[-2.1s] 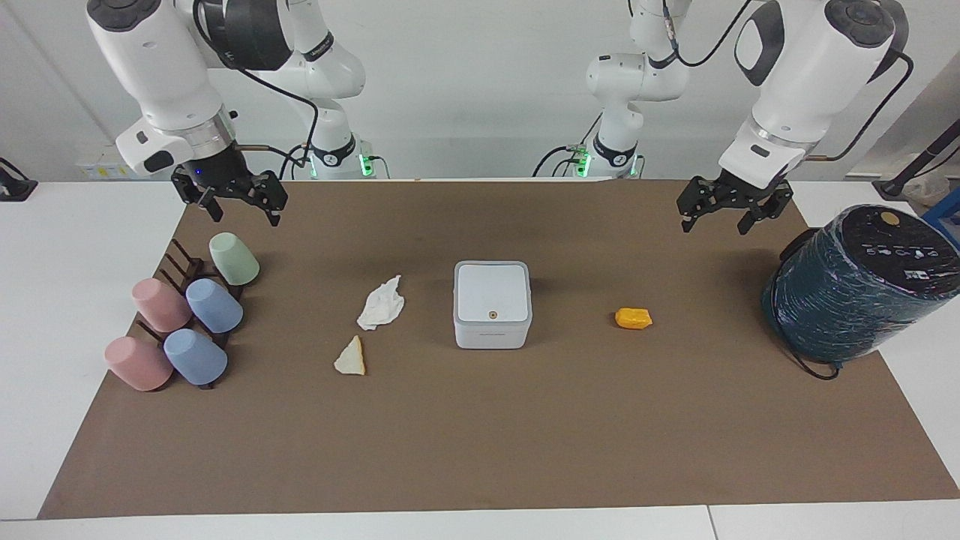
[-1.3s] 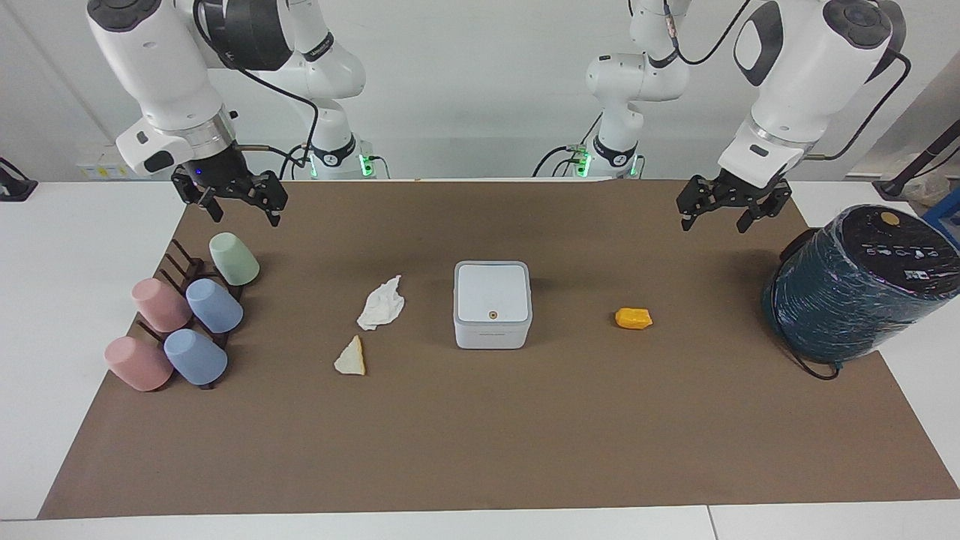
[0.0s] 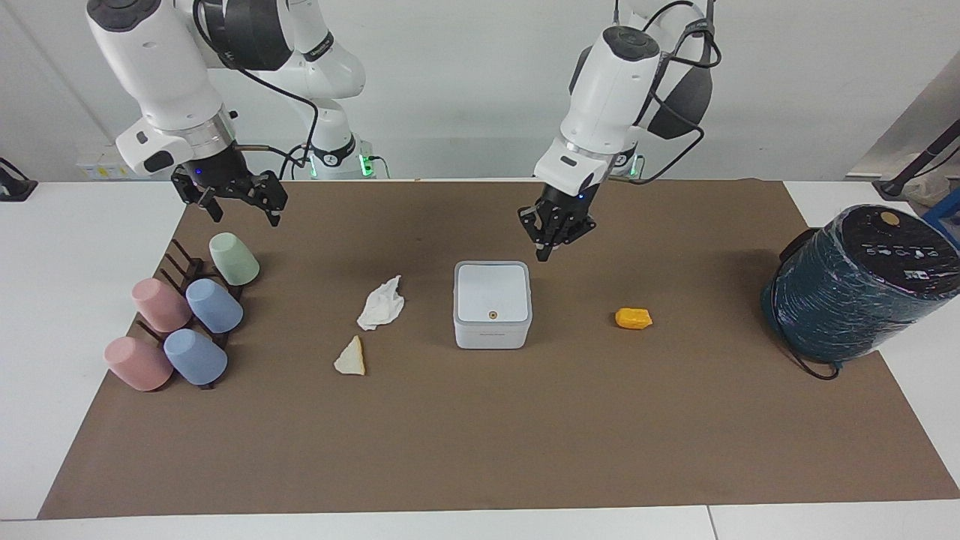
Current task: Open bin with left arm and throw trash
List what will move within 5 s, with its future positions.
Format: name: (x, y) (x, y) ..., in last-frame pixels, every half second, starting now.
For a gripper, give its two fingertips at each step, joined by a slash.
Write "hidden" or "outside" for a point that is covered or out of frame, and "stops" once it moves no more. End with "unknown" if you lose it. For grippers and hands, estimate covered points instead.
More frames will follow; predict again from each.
triangular bread piece: (351, 357) (351, 357) (351, 357) (351, 357) (351, 357) (351, 357) (349, 358) (346, 361) (373, 345) (427, 323) (463, 312)
robot's left gripper: (541, 258)/(542, 258) (512, 284)/(513, 284) (498, 300)/(499, 300) (489, 308)/(489, 308) (515, 283)/(516, 283) (598, 295)/(600, 295) (634, 320)/(670, 317) (636, 317)/(676, 314) (619, 322)/(657, 321) (613, 326)/(651, 324) (616, 324)/(643, 323)
robot's right gripper: (221, 218)/(274, 222) (221, 218)/(274, 222) (221, 218)/(274, 222) (215, 220)/(267, 225) (261, 289)/(311, 290) (317, 328)/(360, 328) (343, 339)/(370, 339) (357, 342)/(358, 342) (378, 324)/(379, 324) (443, 302)/(445, 302) (479, 290)/(481, 290)

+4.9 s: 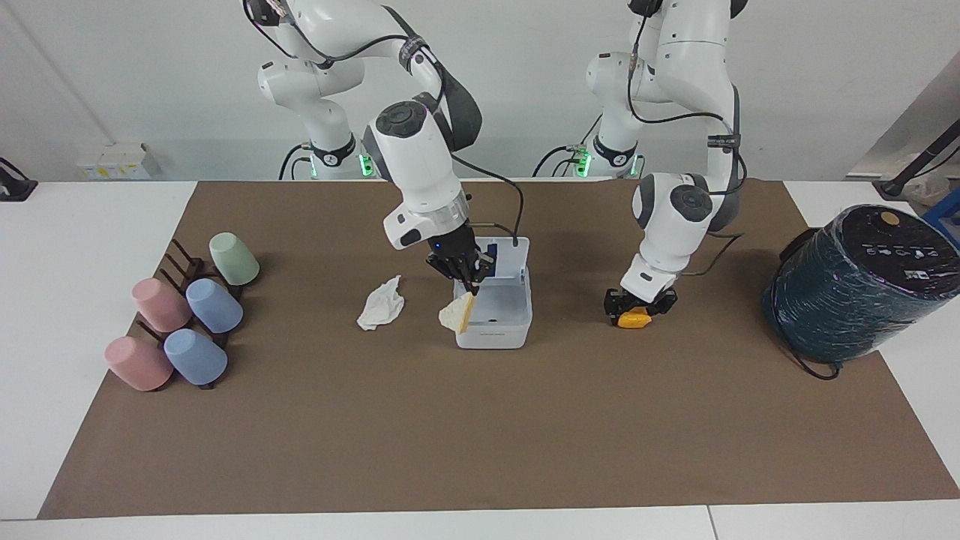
triangular bread piece: (458, 314) (485, 305) (497, 307) stops
yellow-orange food chunk: (633, 318) (638, 316) (638, 305) (588, 287) (525, 272) (516, 269) (516, 268) (511, 276) (499, 287) (484, 300) (495, 314)
robot's left gripper: (615, 324)/(644, 323) (619, 323)/(647, 322) (631, 312)/(662, 310) (564, 293)/(595, 289) (499, 280)/(530, 277) (488, 277)/(529, 273) (487, 276)/(530, 273) (483, 284)/(527, 281) (470, 295)/(513, 293) (455, 301)/(497, 299) (450, 298)/(492, 297)
robot's right gripper: (474, 292)/(475, 292) (501, 284)/(502, 284) (486, 280)/(514, 287) (435, 289)/(473, 301) (378, 290)/(415, 304) (363, 301)/(399, 313) (363, 305)/(389, 313) (378, 312)/(378, 312) (370, 308)/(371, 308) stops

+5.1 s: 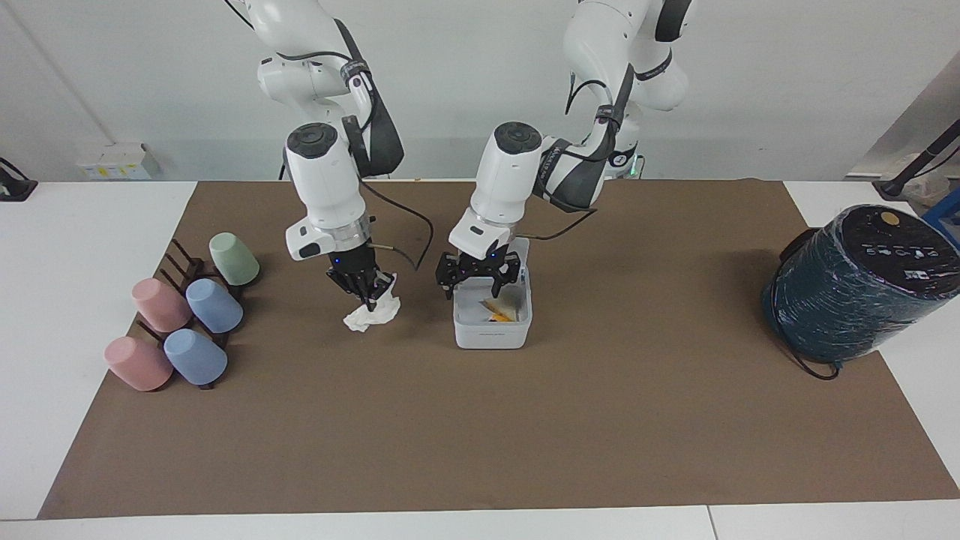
crumpled white tissue: (372, 307) (381, 309) (441, 305) (482, 306) stops
robot's left gripper: (449, 298)/(492, 296) (516, 280)/(561, 271) (626, 258)/(677, 252) (688, 230)/(742, 228) (686, 228)/(741, 226) (680, 223)/(732, 222) stops
robot's right gripper: (370, 308)/(372, 308) (378, 310)/(379, 311) (438, 304)/(439, 305) (478, 305)/(480, 305) (469, 295)/(498, 303) (424, 292)/(463, 304) (316, 270)/(361, 280) (230, 238)/(278, 246) (231, 219)/(281, 225) (225, 218)/(276, 222) (229, 215)/(281, 215)

